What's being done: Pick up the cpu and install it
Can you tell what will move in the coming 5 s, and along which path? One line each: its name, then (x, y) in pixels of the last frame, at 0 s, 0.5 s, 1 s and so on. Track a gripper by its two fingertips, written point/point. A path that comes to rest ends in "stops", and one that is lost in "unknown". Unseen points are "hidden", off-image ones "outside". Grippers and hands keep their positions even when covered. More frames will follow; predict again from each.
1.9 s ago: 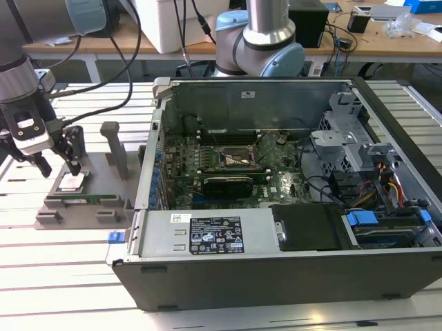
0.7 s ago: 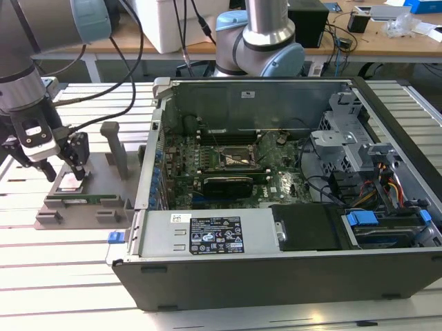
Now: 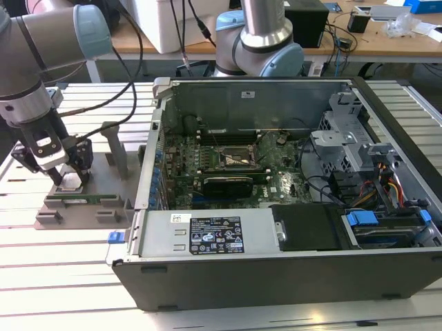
silver square CPU: (71, 181) (71, 181) (71, 181) (71, 181) (71, 180) (68, 175) (65, 170) (63, 166) (60, 162) (57, 158) (54, 152)
gripper: (83, 178)/(58, 180) (84, 181)/(60, 183) (83, 181)/(61, 183) (83, 181)/(62, 183) (83, 180)/(61, 182) (80, 176)/(58, 178) (79, 170)/(56, 172) (77, 166)/(54, 168) (74, 161)/(51, 163) (72, 156)/(48, 158) (69, 151)/(45, 153)

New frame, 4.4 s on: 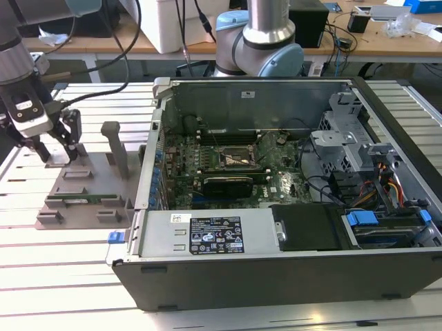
silver square CPU: (58, 159) (55, 153) (52, 148) (48, 142) (45, 137) (42, 130) (38, 122) (33, 113) (28, 104) (23, 95) (18, 86)
gripper: (72, 158)/(49, 159) (70, 152)/(45, 153) (67, 146)/(42, 148) (64, 141)/(39, 143) (62, 136)/(36, 137) (59, 129)/(33, 131) (56, 122)/(29, 124) (51, 114)/(24, 115) (48, 105)/(20, 107) (44, 97)/(15, 99) (39, 87)/(9, 88)

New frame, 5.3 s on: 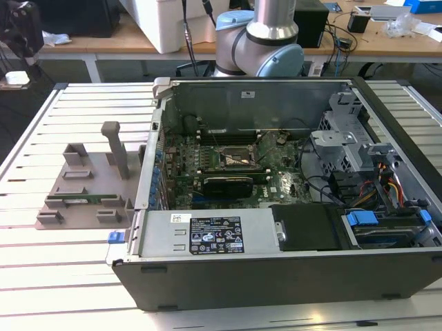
silver square CPU: (14, 80) (24, 77) (33, 74) (46, 72) (71, 71) (97, 71) (117, 72) (130, 76) (142, 79) (156, 87) (175, 93)
gripper: (36, 81)/(6, 82) (33, 72)/(3, 74) (37, 72)/(7, 74) (60, 72)/(30, 74) (81, 72)/(50, 74) (106, 72)/(76, 73) (133, 72)/(103, 73) (147, 73)/(117, 74) (158, 80)/(130, 81) (170, 87)/(142, 88) (185, 93)/(158, 94)

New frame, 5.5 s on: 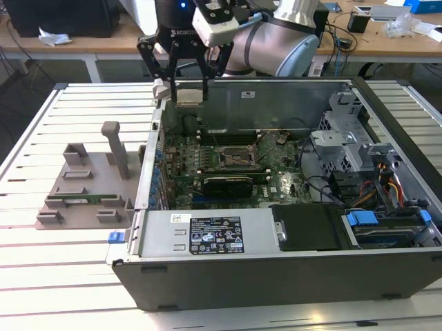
silver square CPU: (189, 98) (200, 101) (209, 105) (222, 110) (229, 117) (231, 122) (233, 124) (235, 126) (238, 129) (240, 131) (240, 133)
gripper: (201, 98)/(175, 99) (212, 101)/(186, 102) (221, 104)/(196, 105) (234, 110)/(209, 111) (240, 116)/(216, 117) (242, 120)/(218, 121) (243, 125)/(220, 126) (245, 127)/(223, 127) (248, 127)/(226, 128) (249, 131)/(228, 131) (250, 133)/(228, 134)

